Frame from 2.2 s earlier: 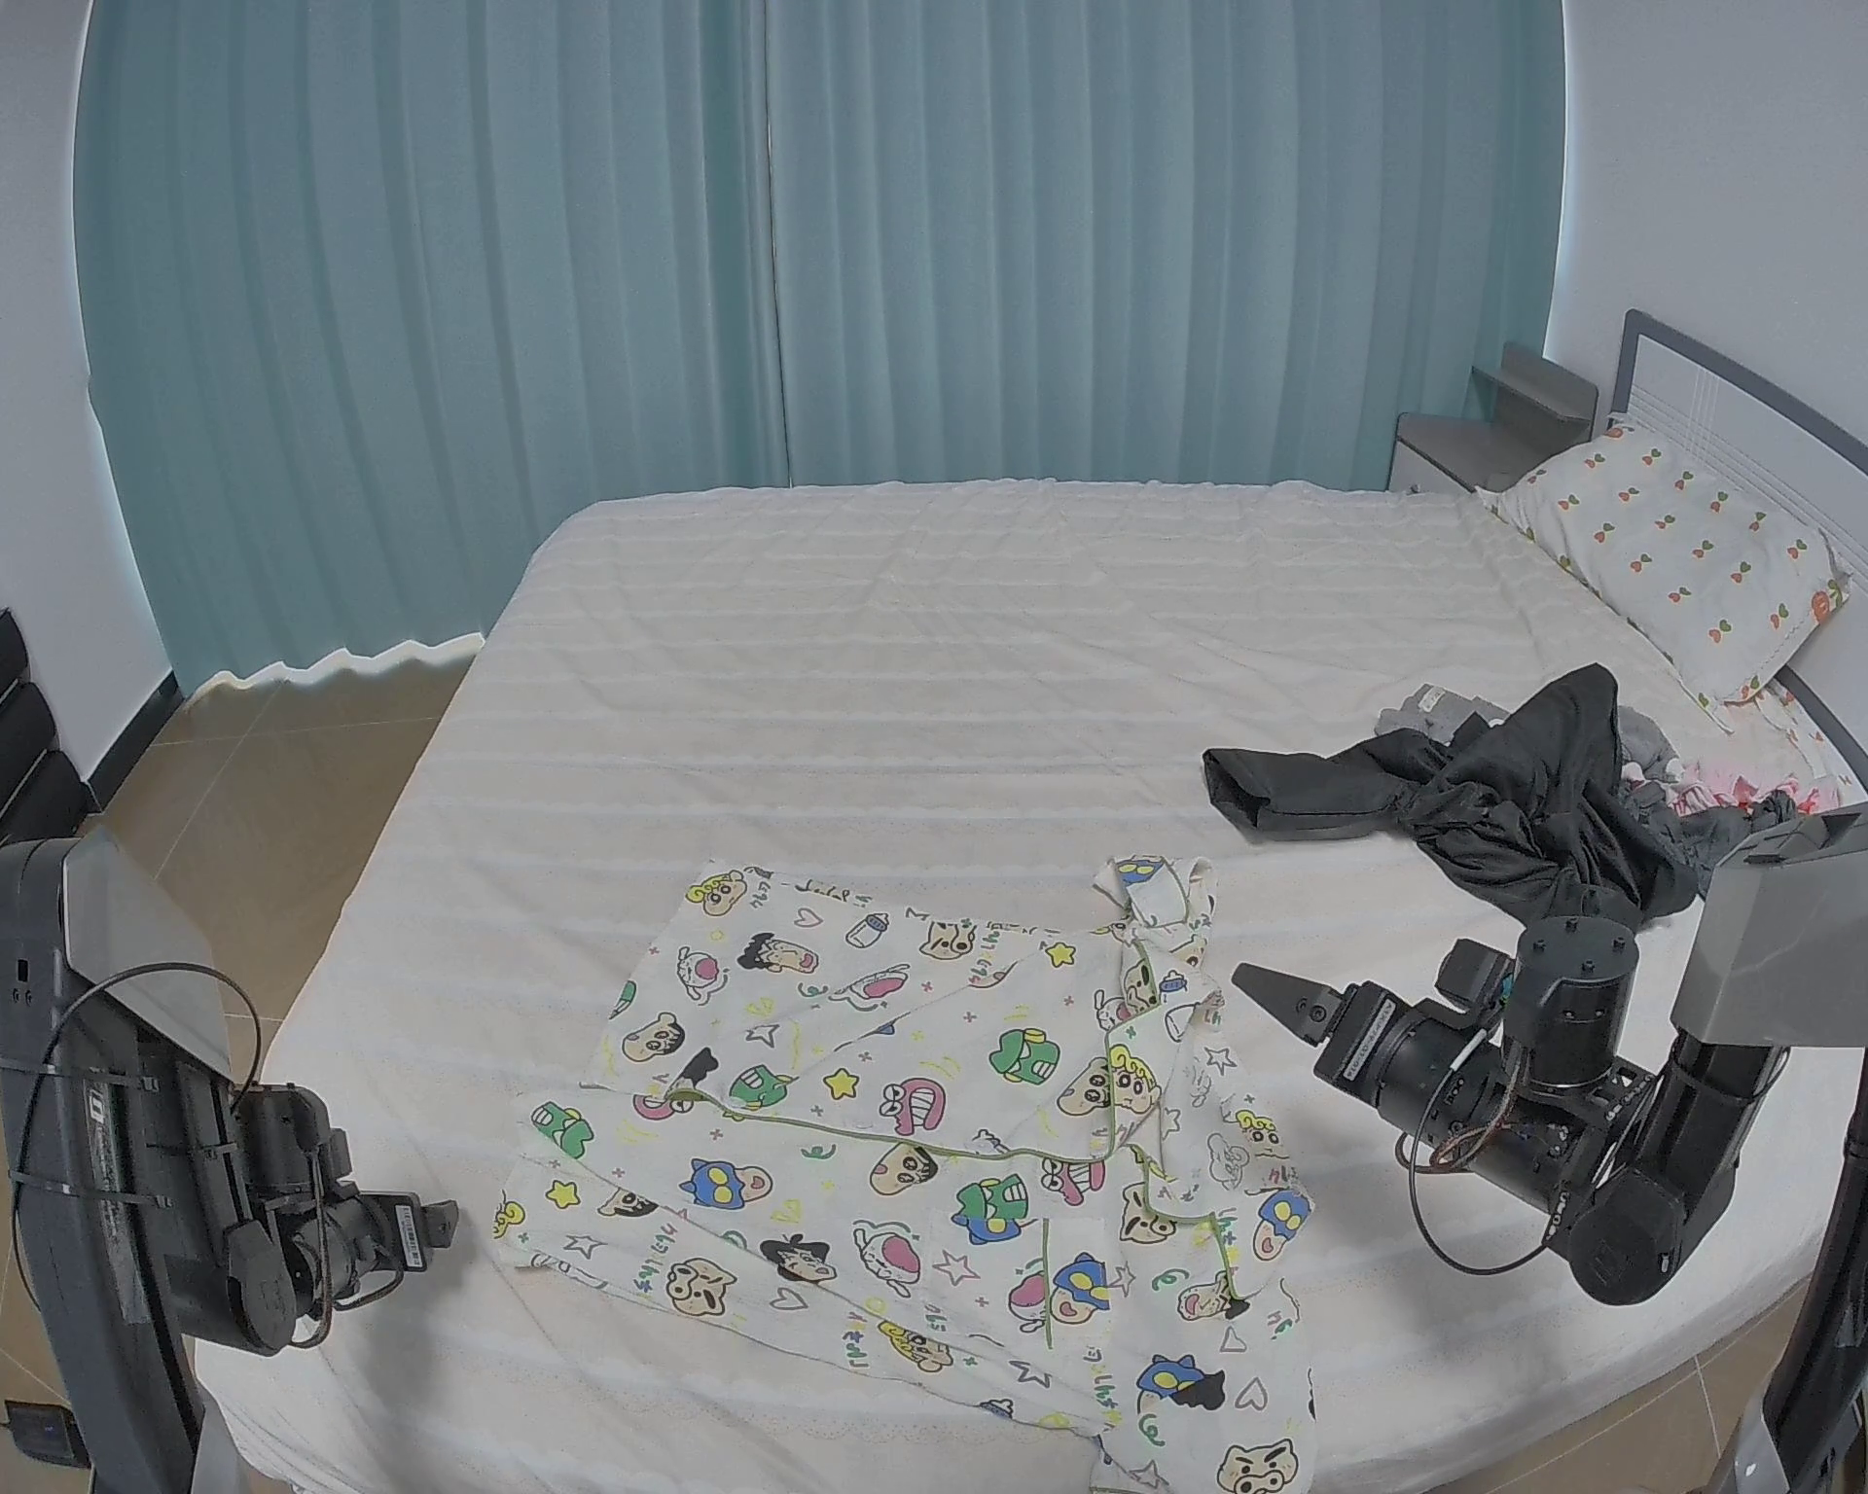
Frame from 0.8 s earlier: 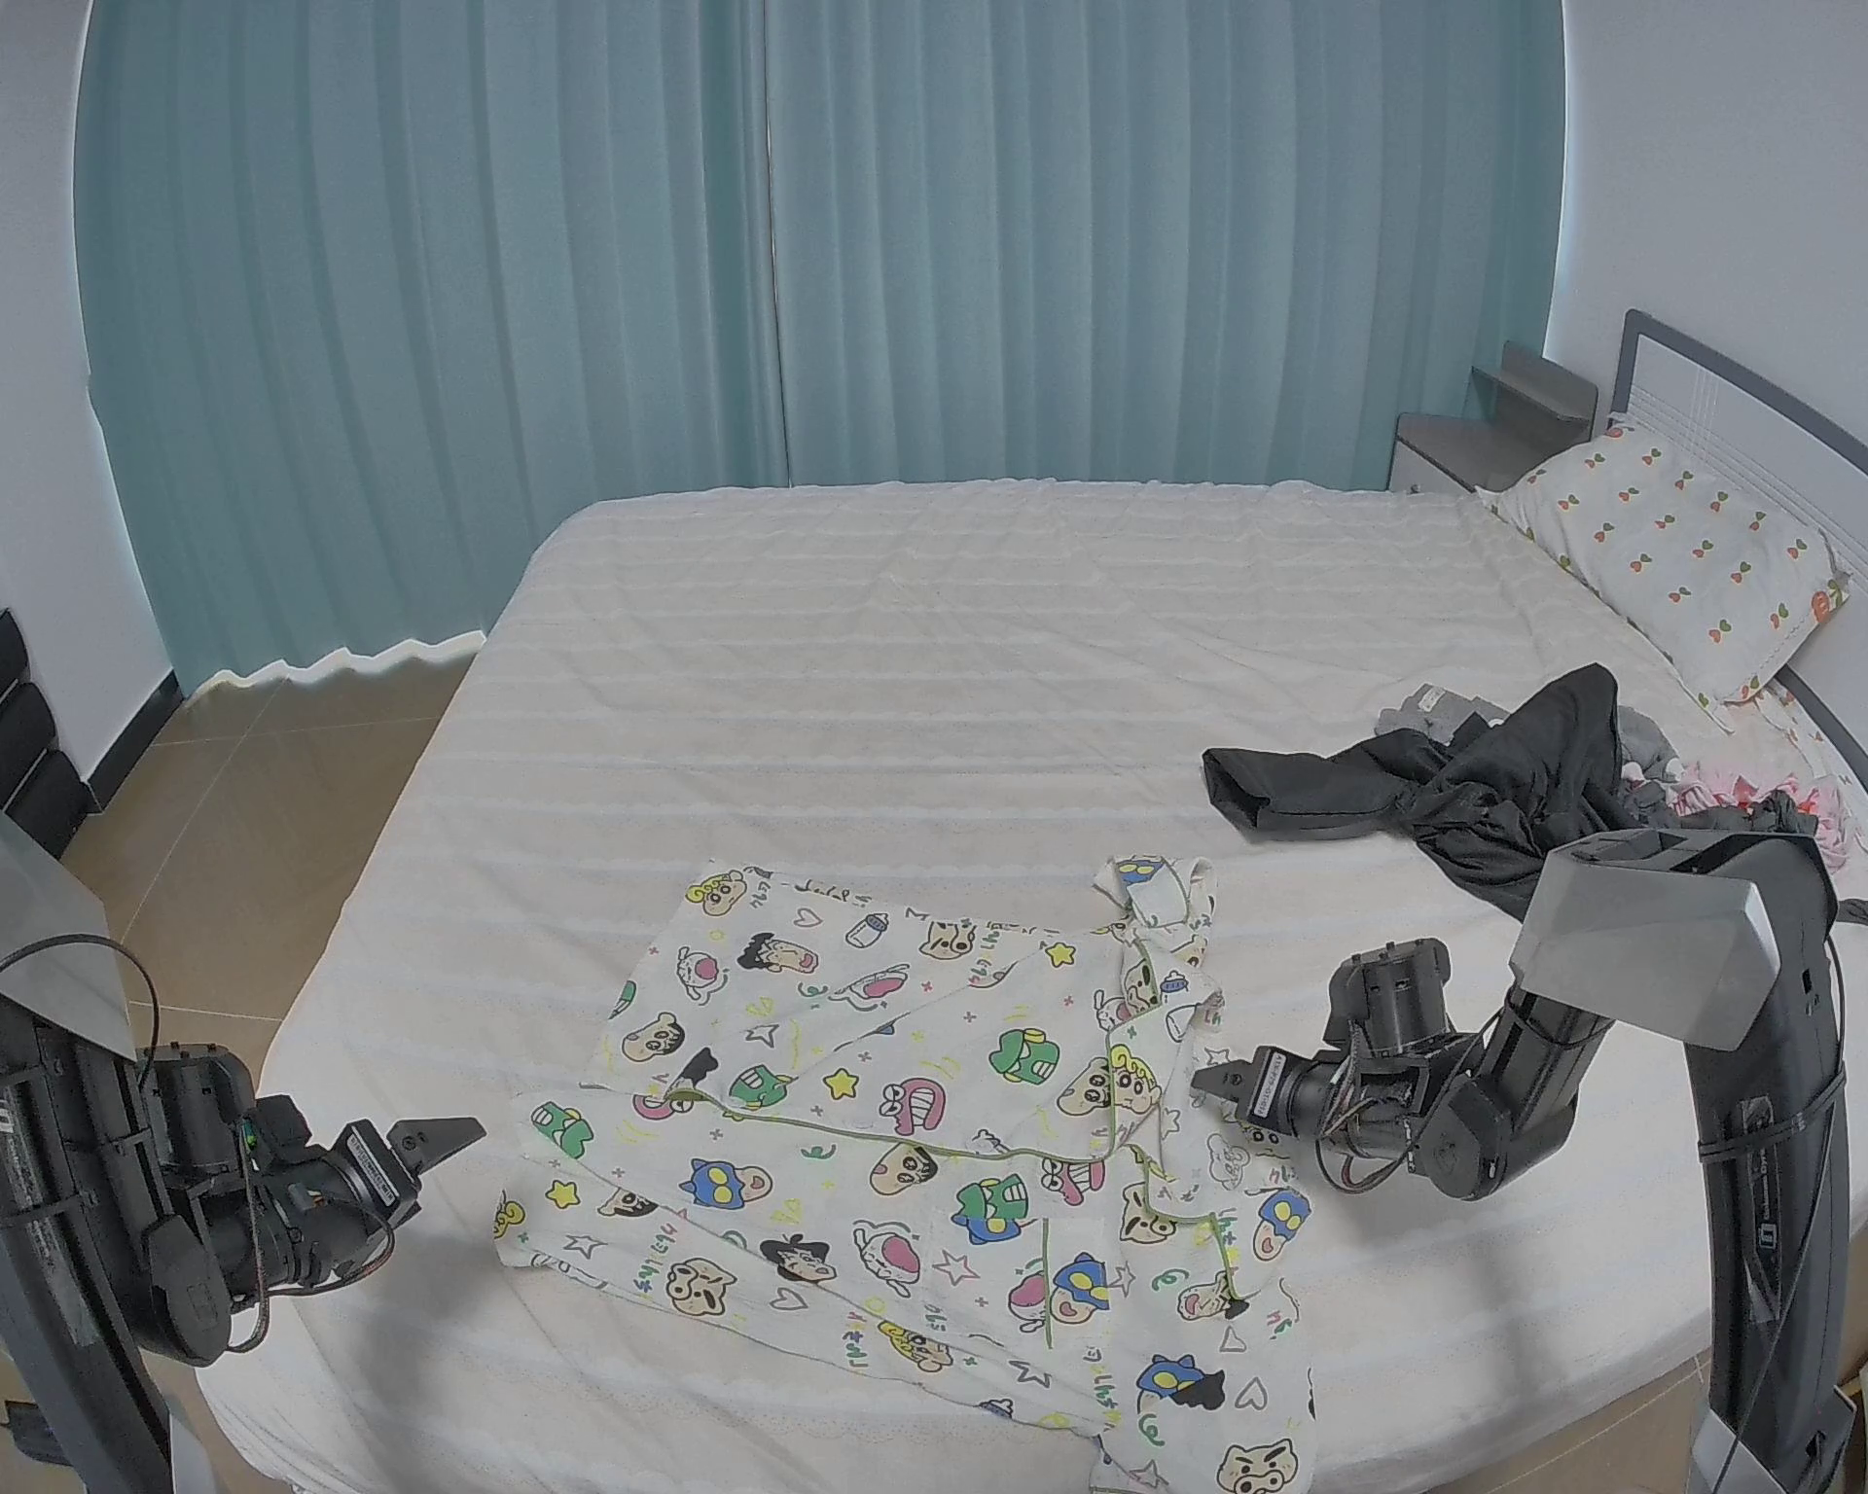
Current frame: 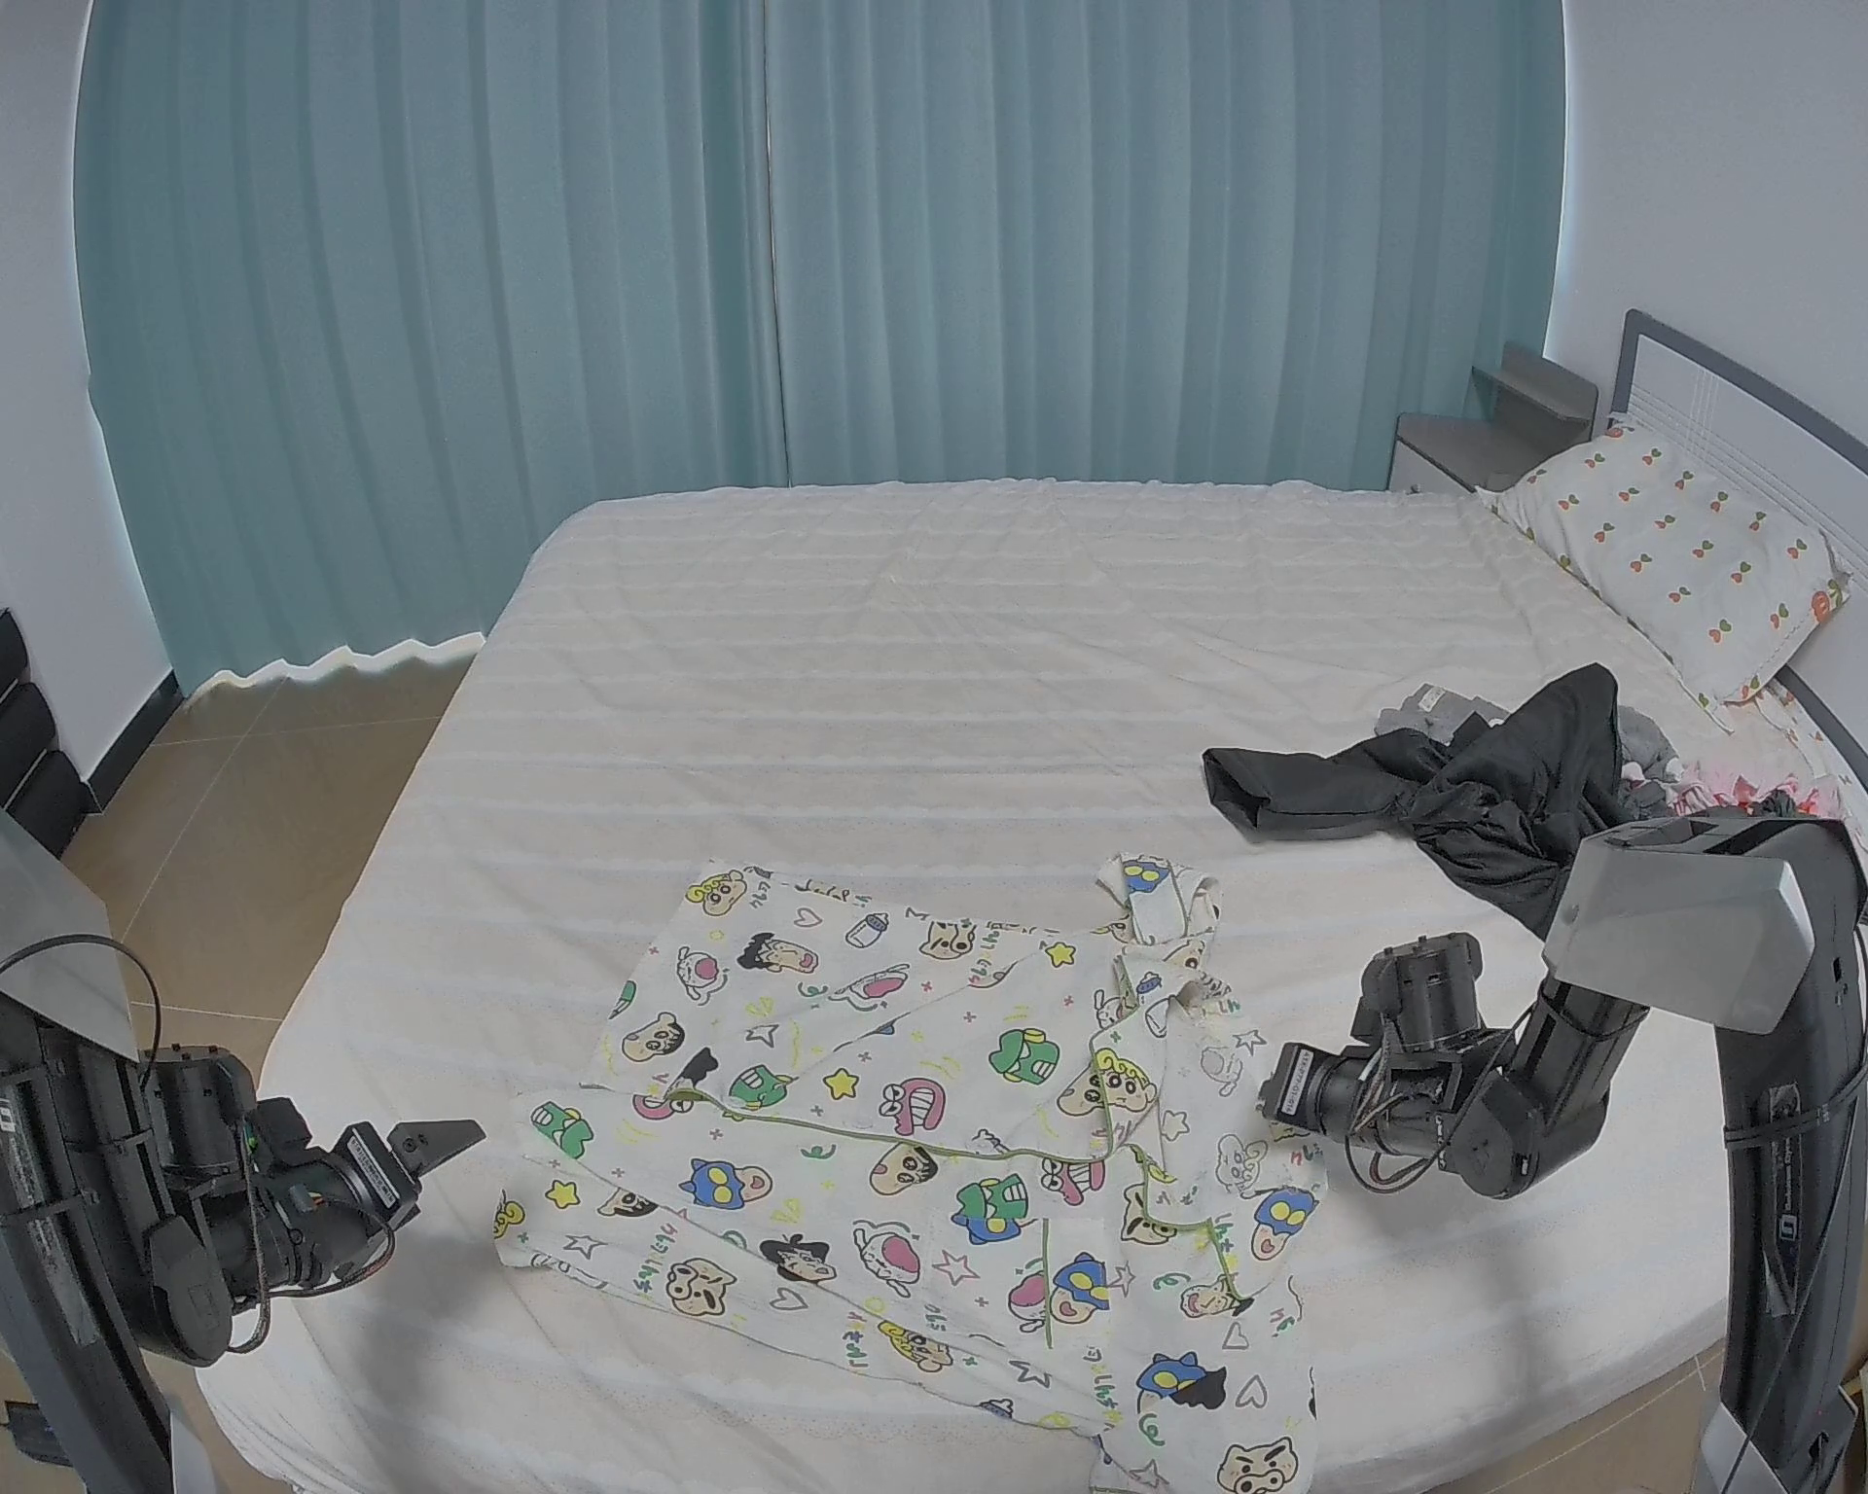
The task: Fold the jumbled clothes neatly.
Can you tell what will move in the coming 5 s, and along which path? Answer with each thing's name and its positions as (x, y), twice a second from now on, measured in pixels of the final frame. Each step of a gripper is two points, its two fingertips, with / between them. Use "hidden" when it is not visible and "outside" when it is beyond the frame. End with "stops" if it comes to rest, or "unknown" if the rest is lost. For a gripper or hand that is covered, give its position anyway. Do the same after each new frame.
white cartoon-print pajama shirt: (954, 1150) (979, 1146) (1006, 1137) (1039, 1126) (1058, 1121) (1060, 1120) (1058, 1105) (1051, 1068) (1046, 1045) stops
robot's left gripper: (414, 1206)/(475, 1134) (413, 1207)/(475, 1134) (413, 1207)/(475, 1134) (421, 1214)/(485, 1142) (479, 1243)/(562, 1192) (519, 1251)/(628, 1253) (563, 1275)/(673, 1268) (558, 1291)/(666, 1281) (547, 1285)/(653, 1271) stops
robot's right gripper: (1272, 1083)/(1276, 1085) (1353, 1066)/(1358, 1068) (1424, 1060)/(1428, 1062) (1470, 1020)/(1474, 1022) (1450, 980)/(1521, 1030) (1406, 1051)/(1487, 1095) (1363, 1170)/(1453, 1197) (1291, 1296)/(1400, 1300) (1269, 1307)/(1382, 1308) (1286, 1321)/(1332, 1320) (1358, 1345)/(1365, 1345)

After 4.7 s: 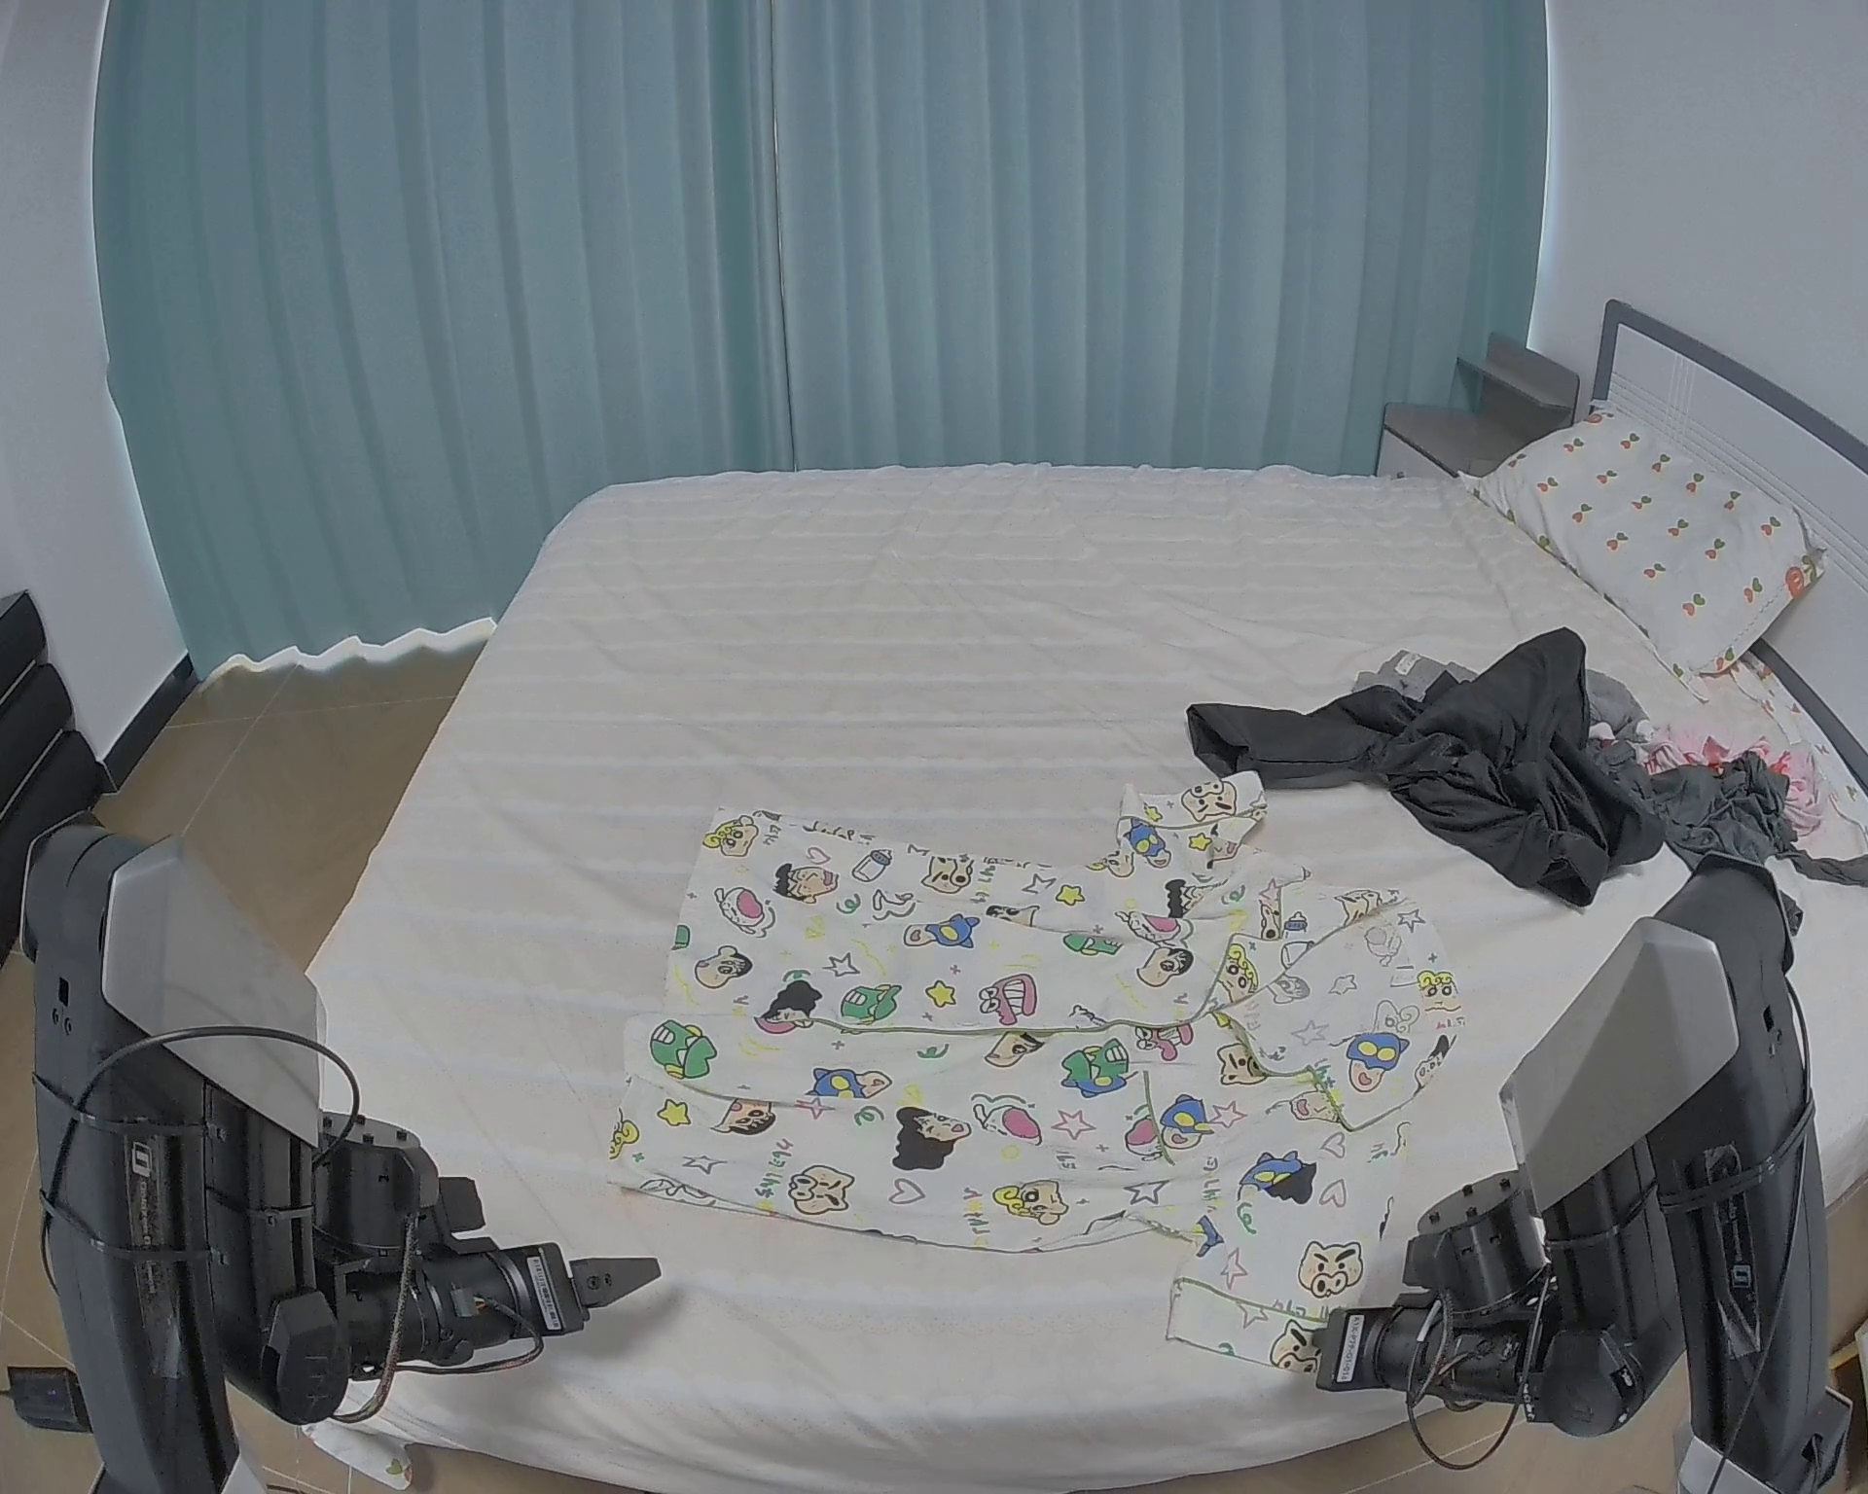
robot's left gripper: (545, 1284)/(651, 1270) (547, 1286)/(653, 1271) (561, 1276)/(667, 1258) (601, 1197)/(712, 1188) (621, 1158)/(735, 1170) (639, 1160)/(735, 1208) (642, 1147)/(731, 1201) (672, 1185)/(759, 1239) (679, 1236)/(683, 1238) (640, 1238)/(644, 1240) (608, 1306)/(612, 1309)
robot's right gripper: (1328, 1333)/(1334, 1333) (1381, 1361)/(1388, 1360) (1426, 1355)/(1433, 1353) (1455, 1343)/(1462, 1342) (1457, 1342)/(1464, 1340) (1456, 1340)/(1463, 1339) (1451, 1341)/(1458, 1340) (1450, 1342)/(1457, 1340) (1452, 1343)/(1459, 1341) (1457, 1344)/(1464, 1343) (1466, 1358)/(1473, 1356)

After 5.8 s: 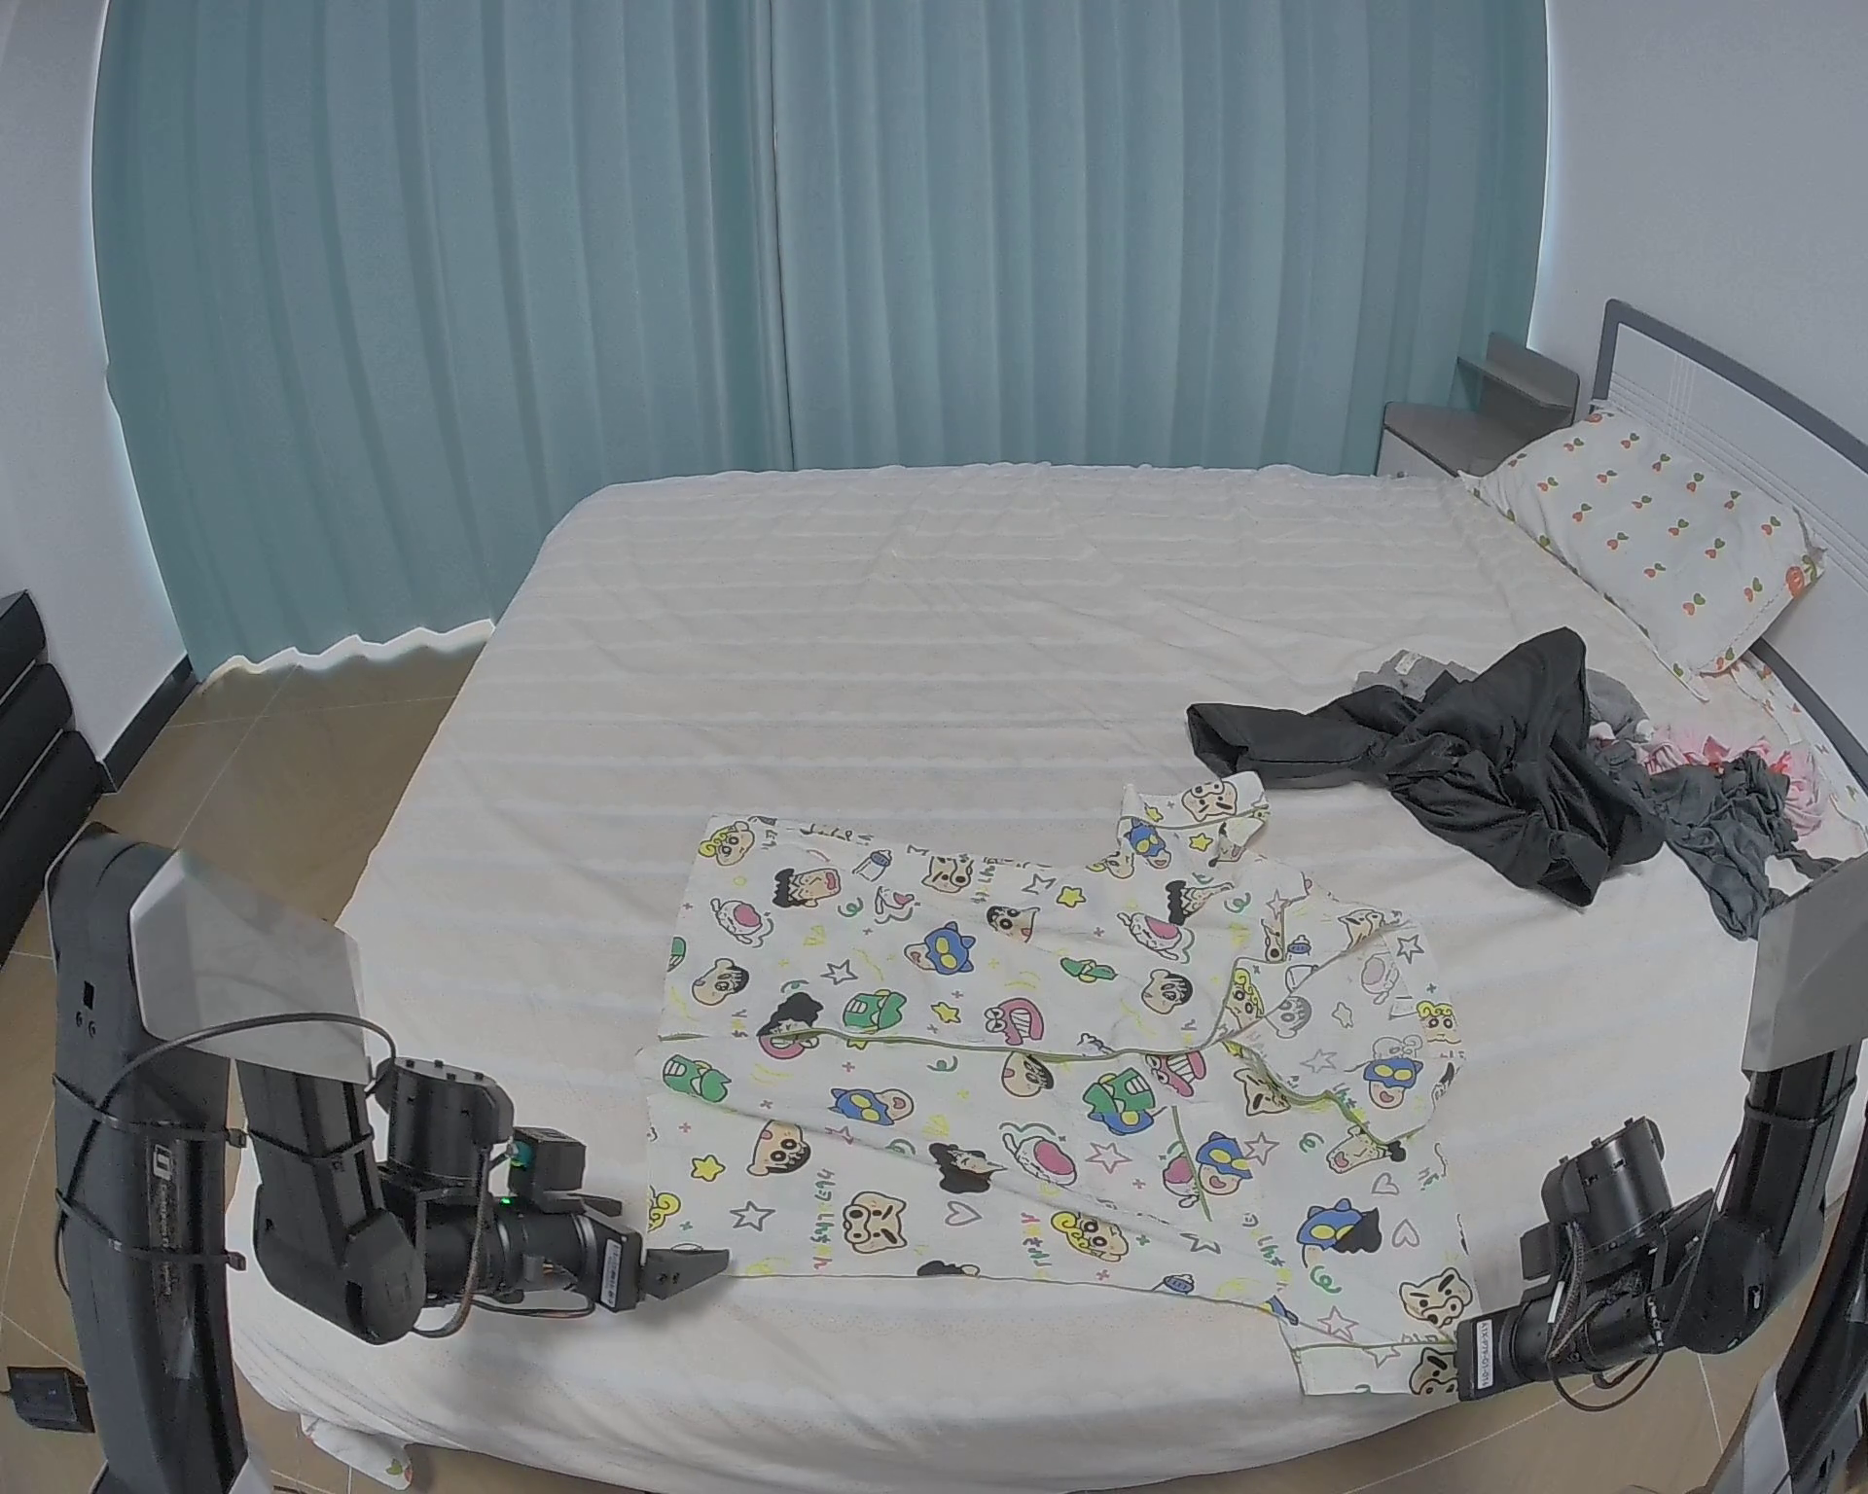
white cartoon-print pajama shirt: (1074, 1071) (1074, 1071) (1069, 1078) (1068, 1094) (1071, 1097) (1071, 1097) (1069, 1107) (1071, 1141) (1069, 1151) (1046, 1161) (1010, 1166)
robot's left gripper: (626, 1209)/(729, 1256) (674, 1233)/(725, 1257) (663, 1277)/(668, 1279) (635, 1329)/(640, 1331) (614, 1347)/(633, 1357) (556, 1274)/(668, 1286) (576, 1209)/(663, 1161) (589, 1215)/(672, 1160) (599, 1222)/(684, 1169) stops
robot's right gripper: (1462, 1359)/(1469, 1357) (1462, 1358)/(1469, 1356) (1463, 1360)/(1470, 1358) (1474, 1393)/(1481, 1391) (1478, 1405)/(1489, 1400) (1430, 1348)/(1548, 1308) (1432, 1052)/(1541, 1066) (1422, 1051)/(1531, 1066) stops

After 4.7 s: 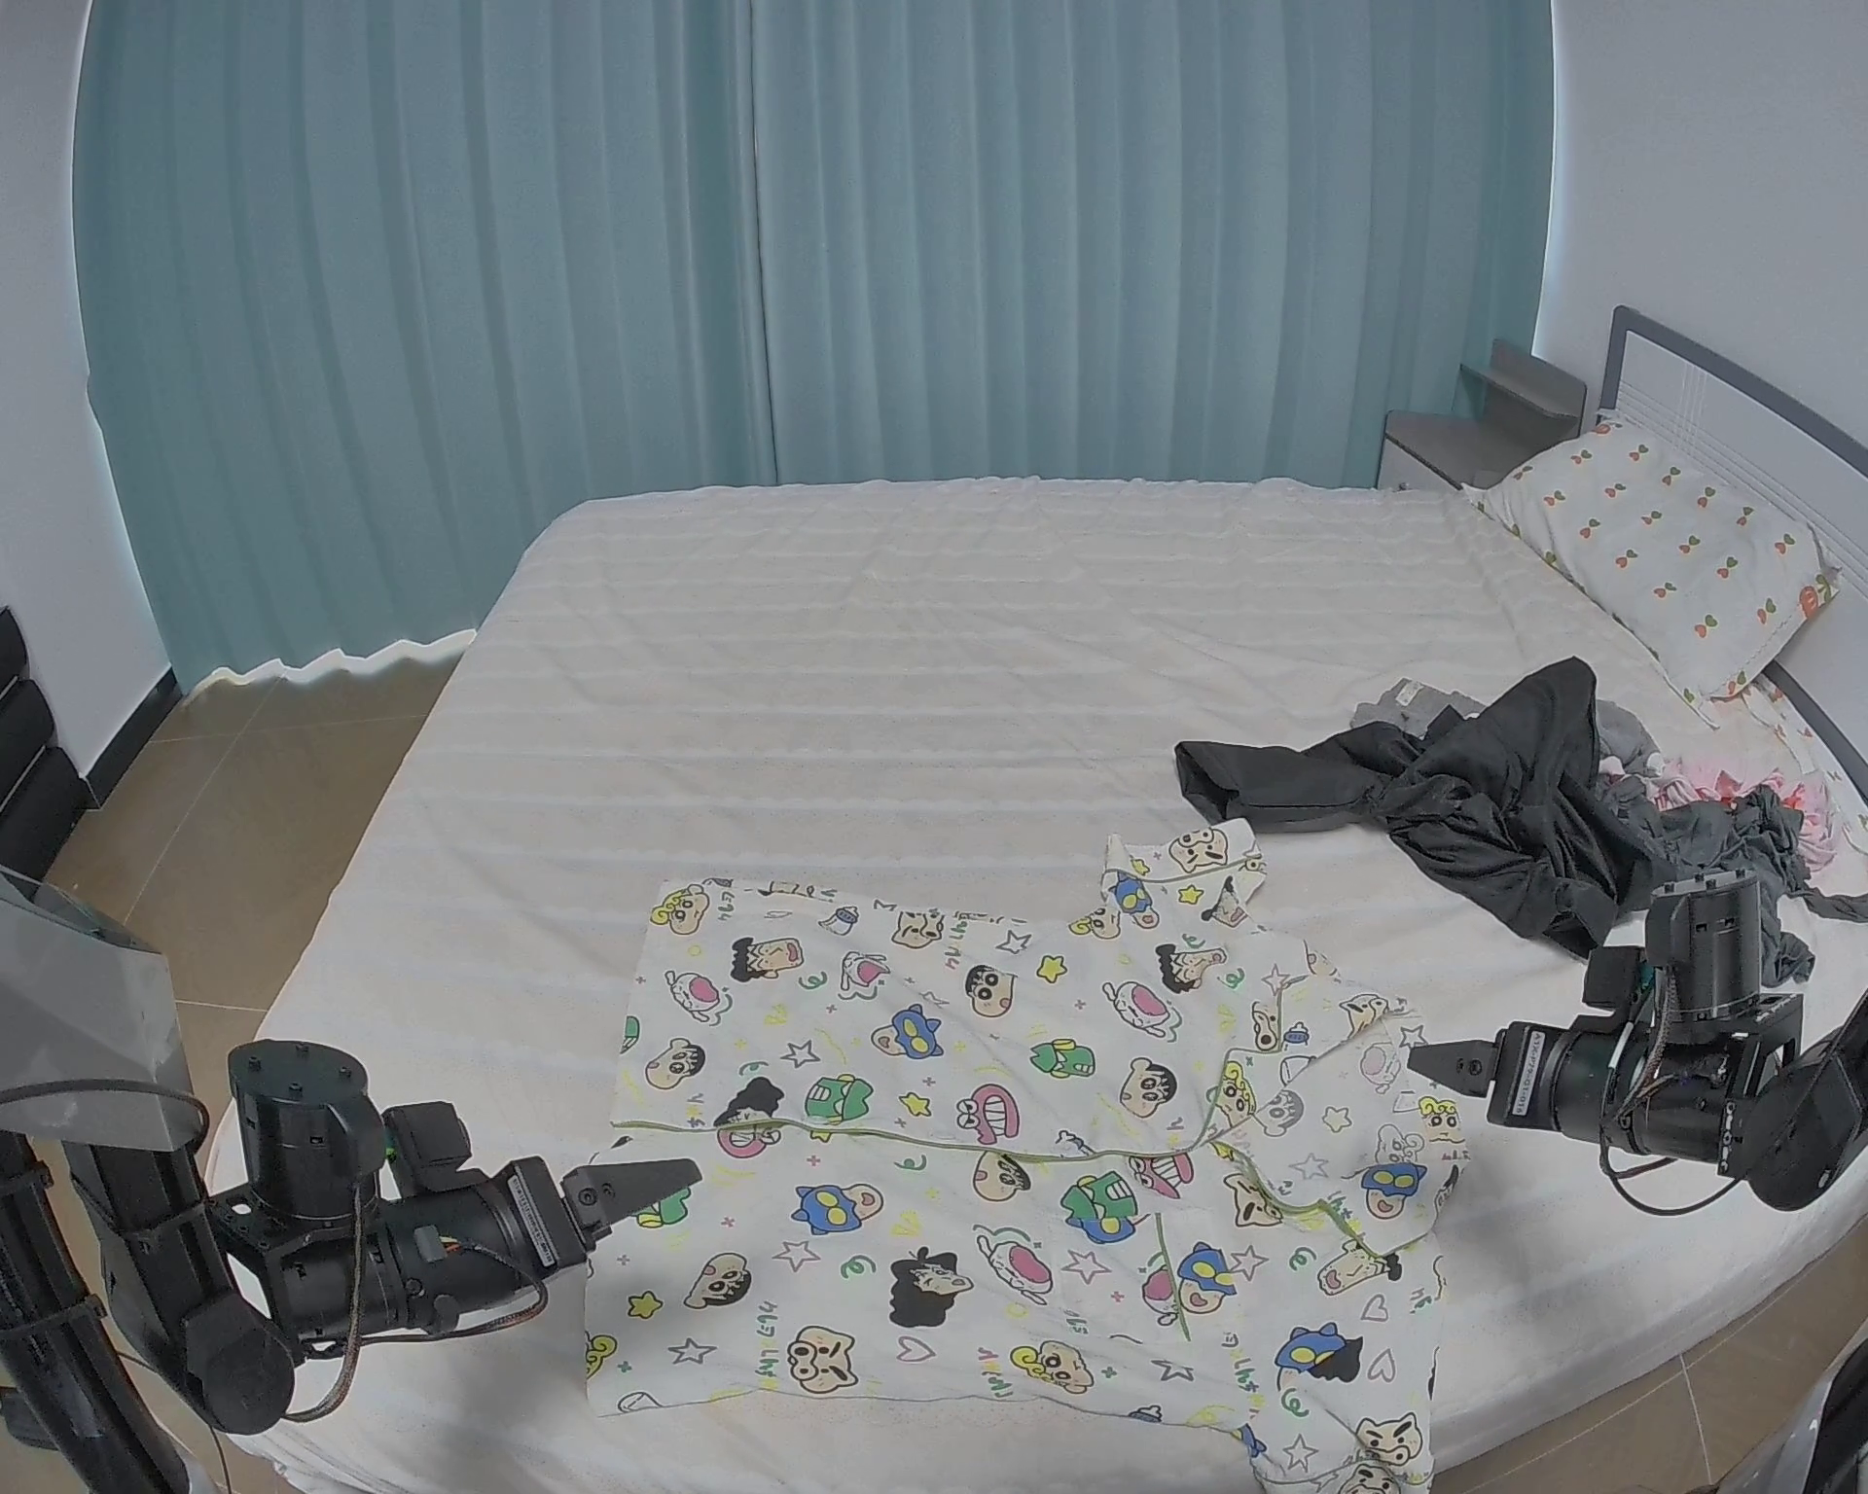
white cartoon-print pajama shirt: (1036, 1164) (992, 1167) (978, 1196) (978, 1209) (978, 1222) (978, 1234) (978, 1234) (978, 1231) (981, 1229) (981, 1229) (981, 1173)
robot's right gripper: (1415, 1056)/(1524, 1073) (1410, 1063)/(1519, 1079) (1386, 1035)/(1492, 1062) (1275, 903)/(1375, 951) (1184, 885)/(1275, 942) (1158, 901)/(1247, 956) (1199, 913)/(1203, 916) (1231, 864)/(1235, 867) (1239, 859)/(1268, 880) (1247, 915)/(1332, 972) (1293, 993)/(1389, 1038)

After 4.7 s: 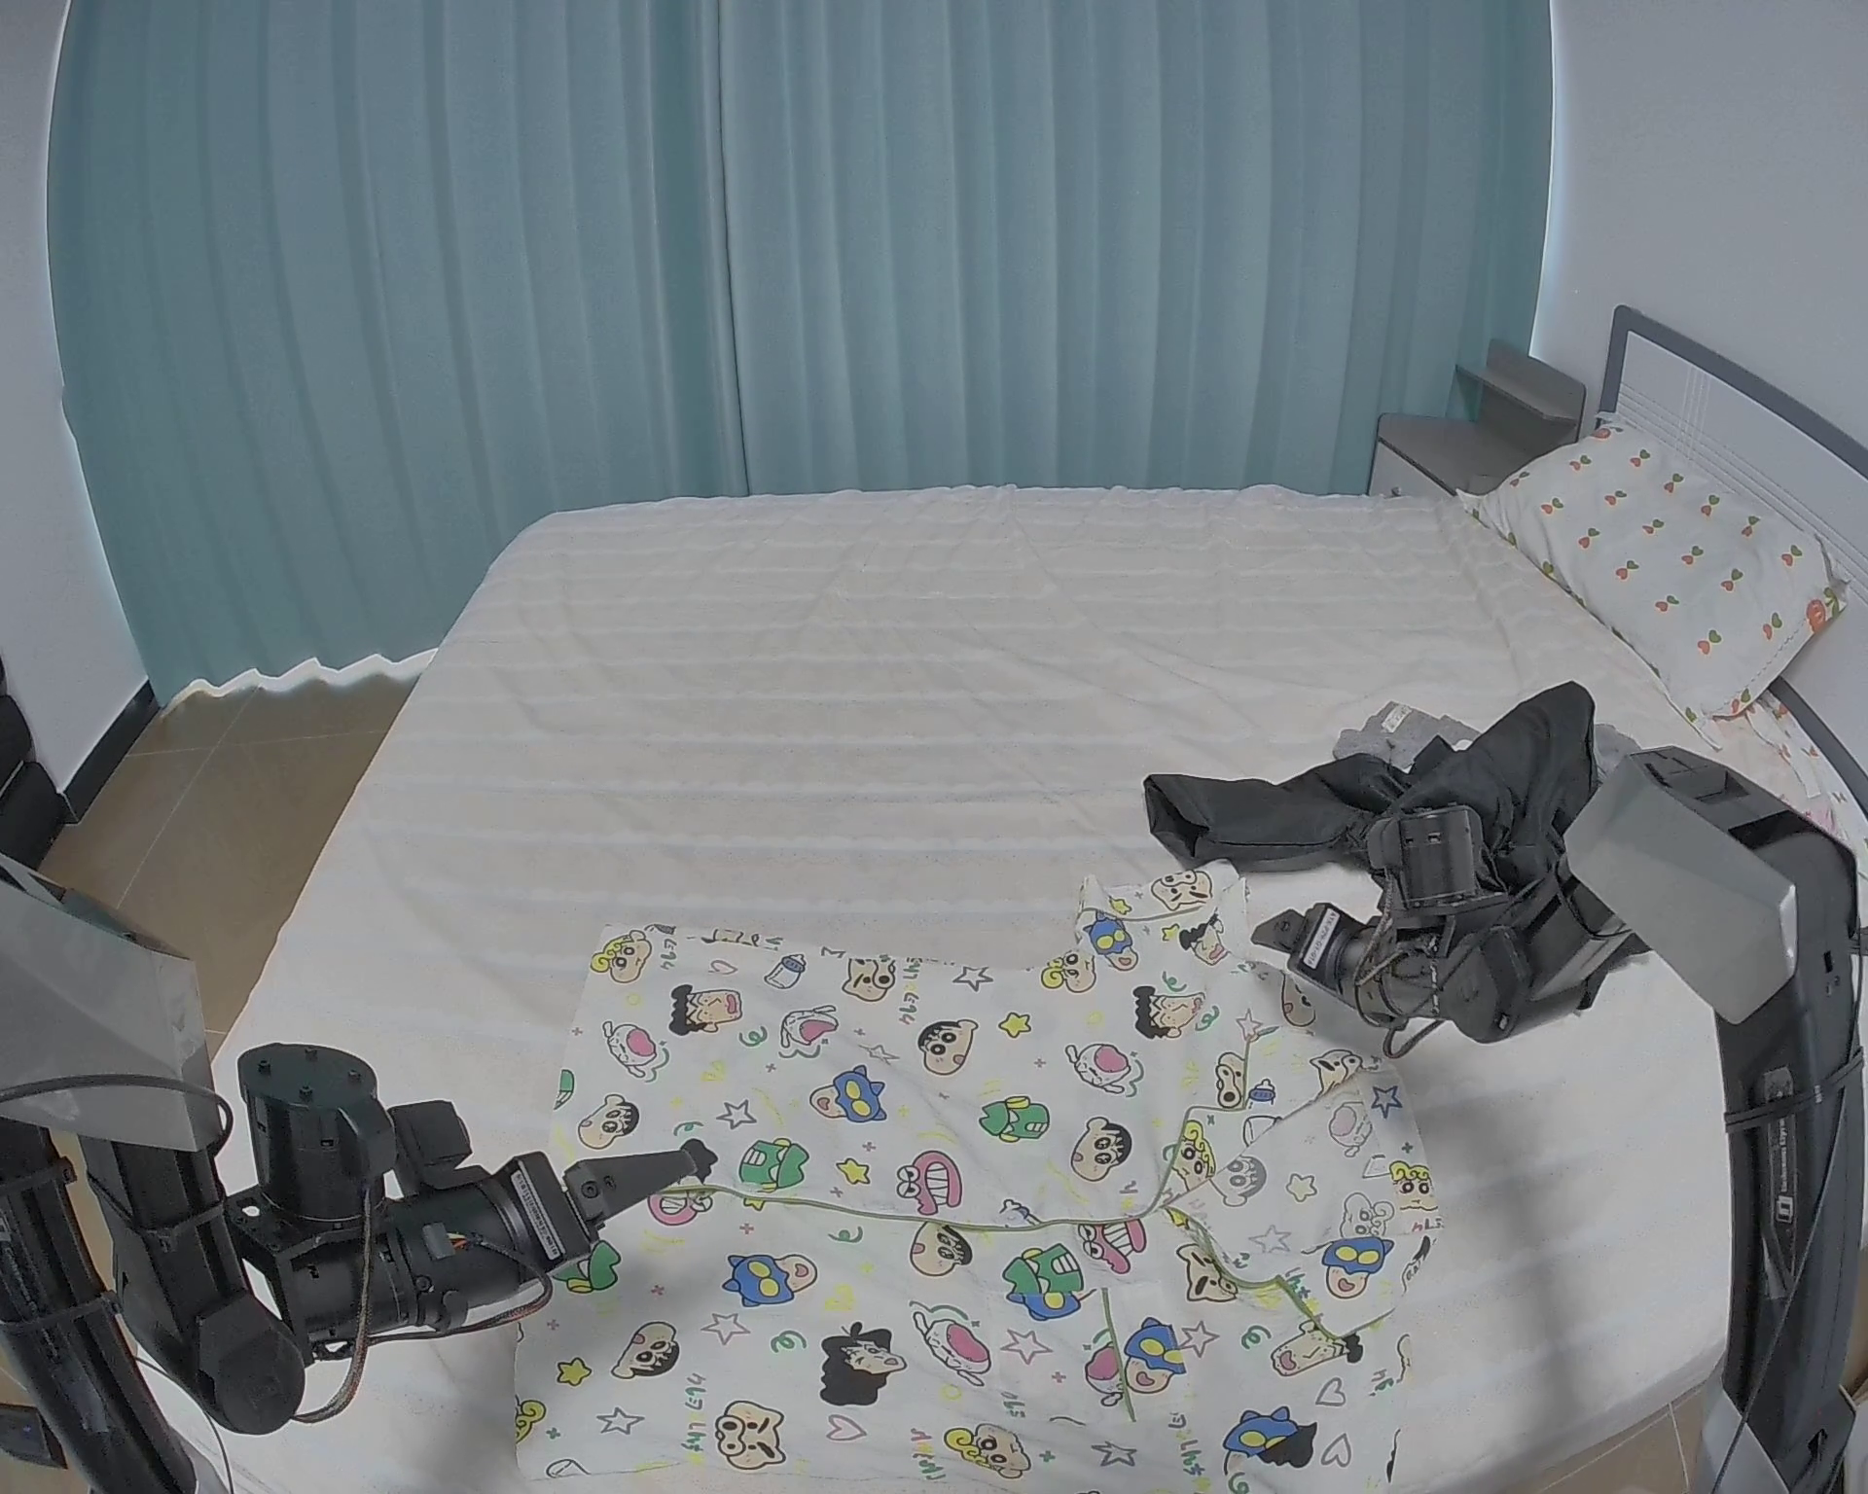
white cartoon-print pajama shirt: (981, 1229) (981, 1136) (981, 1074) (982, 1059) (983, 1045) stops
robot's left gripper: (596, 1220)/(684, 1165) (568, 1220)/(662, 1169) (519, 1236)/(627, 1206) (523, 1206)/(638, 1189) (553, 1212)/(668, 1229) (588, 1209)/(698, 1218) (627, 1202)/(632, 1202) (618, 1167)/(622, 1166) stops
robot's right gripper: (1264, 944)/(1354, 997) (1322, 1048)/(1420, 1084) (1328, 1172)/(1432, 1184) (1314, 1174)/(1416, 1183) (1299, 1197)/(1401, 1204) (1292, 1208)/(1393, 1216) (1274, 1257)/(1381, 1250) (1259, 1312)/(1367, 1281) (1252, 1319)/(1360, 1283) (1252, 1308)/(1361, 1272) (1272, 1319)/(1384, 1278)

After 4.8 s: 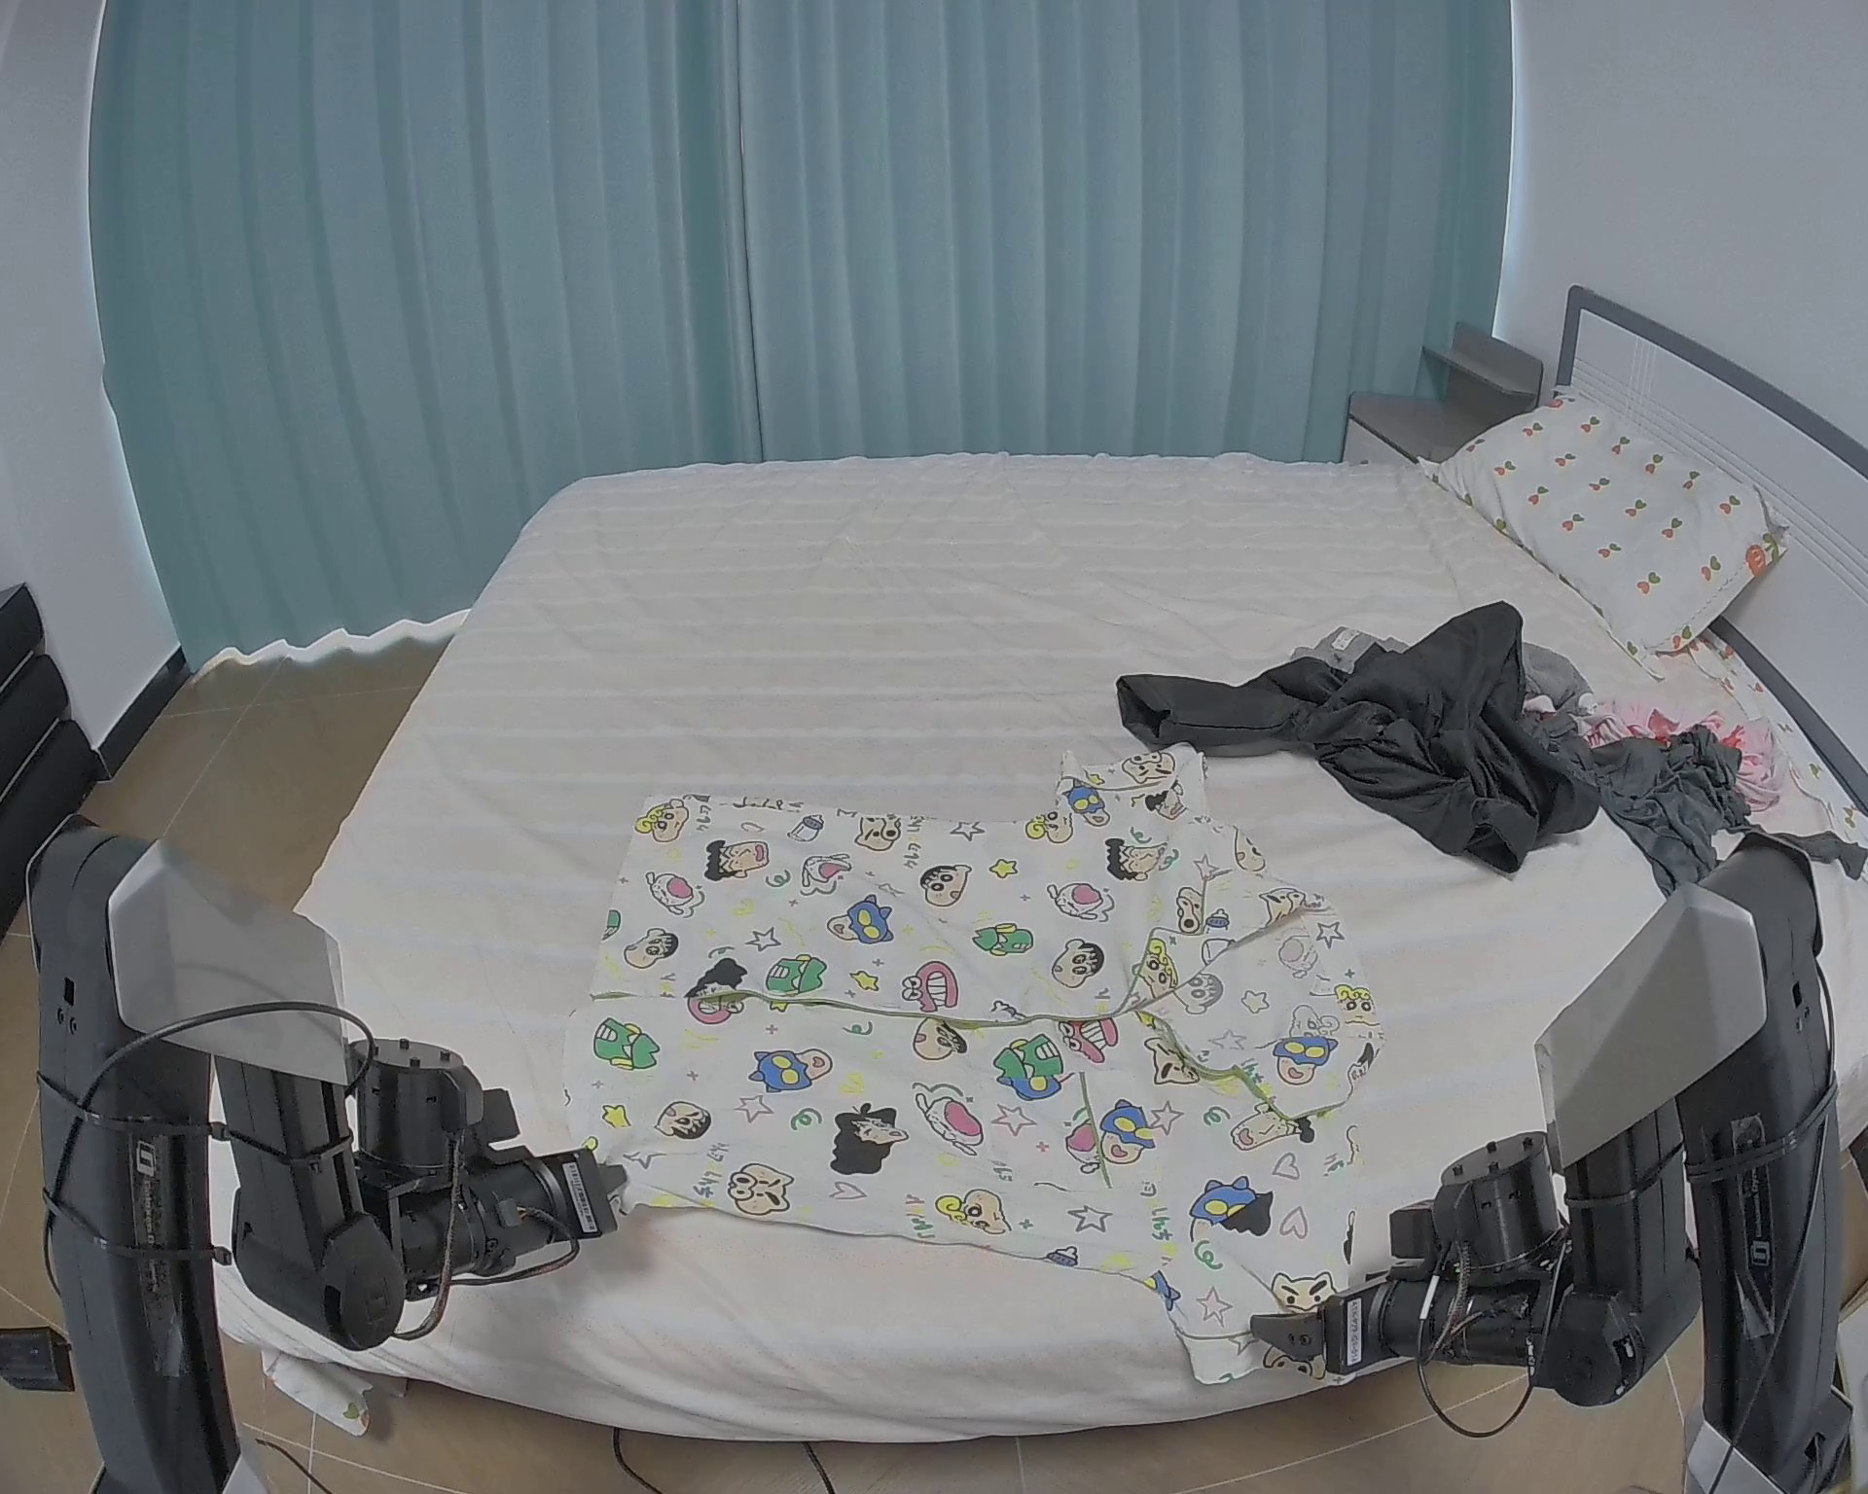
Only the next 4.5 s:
robot's right gripper: (1261, 1321)/(1372, 1284) (1300, 1310)/(1411, 1265) (1315, 1317)/(1420, 1265) (1274, 1342)/(1365, 1293) (1272, 1330)/(1364, 1283) (1268, 1331)/(1355, 1277) (1247, 1323)/(1332, 1266) (1291, 1295)/(1294, 1293) (1303, 1324)/(1306, 1322) (1332, 1319)/(1334, 1317)

